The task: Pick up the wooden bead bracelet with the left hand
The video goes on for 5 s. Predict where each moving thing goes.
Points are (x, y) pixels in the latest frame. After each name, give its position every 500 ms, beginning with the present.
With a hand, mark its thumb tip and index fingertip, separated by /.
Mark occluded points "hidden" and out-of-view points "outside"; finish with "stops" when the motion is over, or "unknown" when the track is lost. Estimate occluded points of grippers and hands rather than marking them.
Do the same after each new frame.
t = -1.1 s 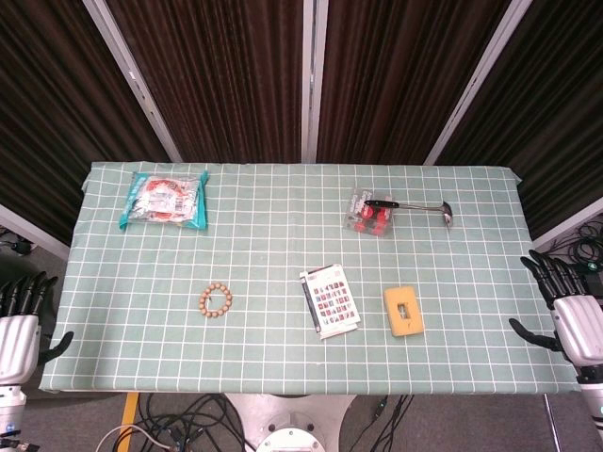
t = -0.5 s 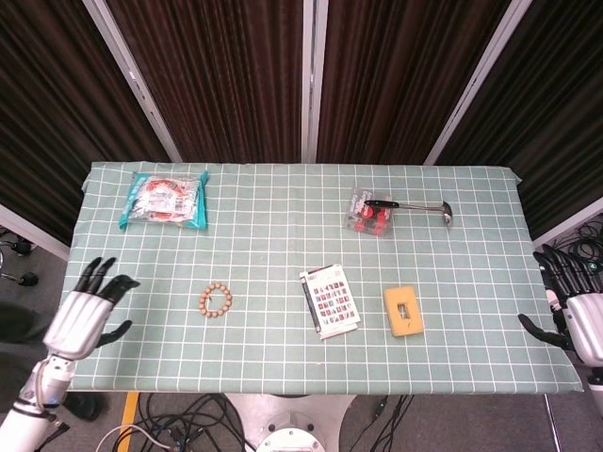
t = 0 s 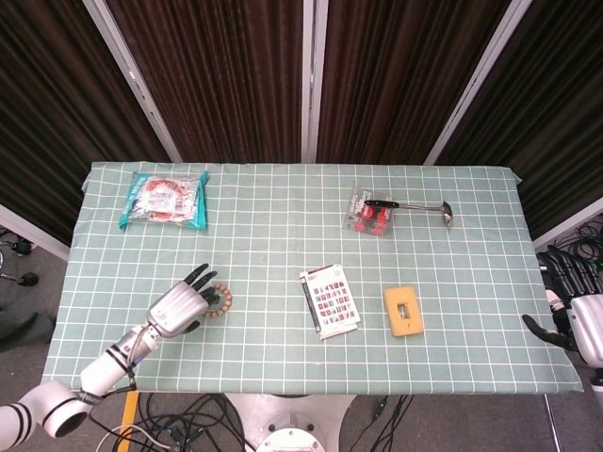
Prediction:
wooden bead bracelet: (215, 299) (215, 299) (216, 299) (218, 301) (223, 302) (230, 298) (231, 295) (224, 293) (224, 296) (220, 295) (215, 296)
left robot hand: (199, 323)/(219, 299) (205, 319)/(221, 303) (208, 316)/(221, 304) (214, 313)/(221, 304) (222, 307)/(223, 297) (228, 297)/(232, 295) (228, 288)/(237, 301) (219, 283)/(223, 305) (217, 282)/(216, 311) (215, 285)/(209, 317) (210, 288)/(206, 318)
right robot hand: (523, 315)/(538, 254) (524, 316)/(539, 254) (525, 318)/(542, 255) (527, 319)/(544, 256) (528, 320)/(547, 257) (530, 320)/(552, 257) (532, 319)/(554, 256) (533, 320)/(554, 257) (534, 321)/(557, 258) (538, 322)/(562, 259) outside

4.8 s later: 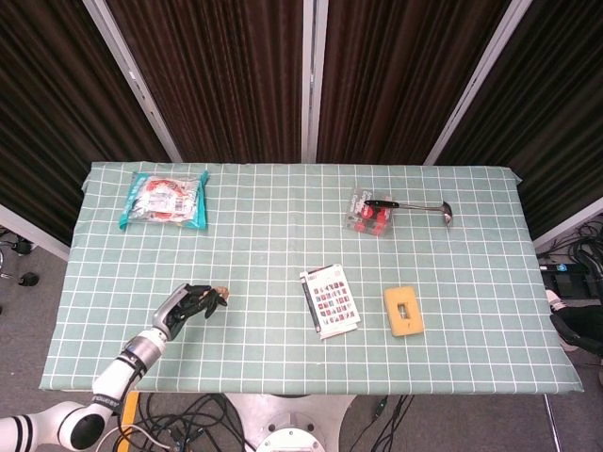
left robot hand: (210, 287)/(206, 317) (210, 289)/(206, 318) (210, 289)/(204, 318) (210, 290)/(204, 317) (206, 288)/(207, 317) (209, 285)/(210, 317) (206, 286)/(210, 317) (208, 287)/(209, 317) (211, 289)/(209, 318) (213, 288)/(215, 317) (215, 287)/(221, 316)

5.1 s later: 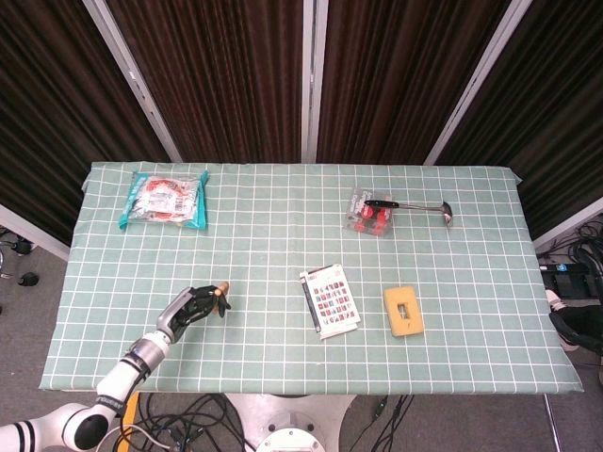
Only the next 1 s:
left robot hand: (216, 287)/(222, 316) (216, 287)/(226, 315) (214, 280)/(228, 304)

